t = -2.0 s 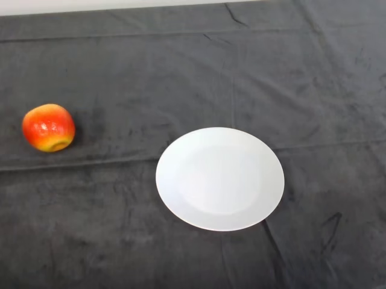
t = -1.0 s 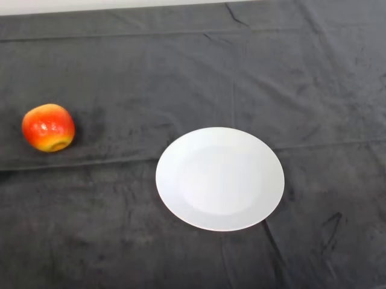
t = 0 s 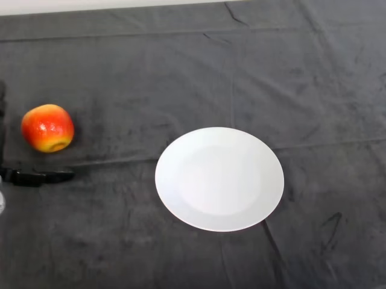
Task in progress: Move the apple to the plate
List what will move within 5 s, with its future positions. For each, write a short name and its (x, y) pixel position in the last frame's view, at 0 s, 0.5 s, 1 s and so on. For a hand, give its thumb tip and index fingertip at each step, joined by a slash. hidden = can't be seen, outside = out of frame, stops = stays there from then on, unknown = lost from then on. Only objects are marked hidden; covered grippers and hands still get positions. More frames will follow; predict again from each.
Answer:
red and yellow apple: (48, 128) (48, 128) (62, 138) (66, 140) (125, 97) (195, 146) (221, 175) (224, 178) (231, 173) (227, 176) (247, 179)
black robot hand: (74, 175)/(2, 82) (78, 179)/(12, 85) (71, 163)/(57, 115) (73, 163)/(62, 117) (128, 126)/(122, 72) (192, 173)/(199, 120) (212, 199)/(229, 152) (213, 202)/(233, 155) (215, 217)/(236, 128) (189, 210)/(201, 93) (154, 163)/(121, 26)

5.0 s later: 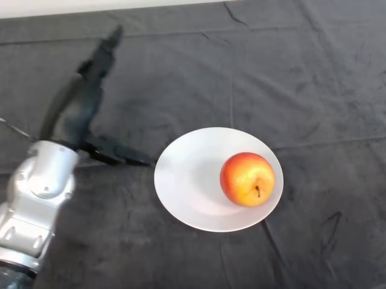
red and yellow apple: (247, 179) (239, 177) (247, 172) stops
black robot hand: (154, 163)/(121, 26) (98, 117)/(2, 0) (5, 78)/(0, 6) outside outside outside outside outside outside outside outside

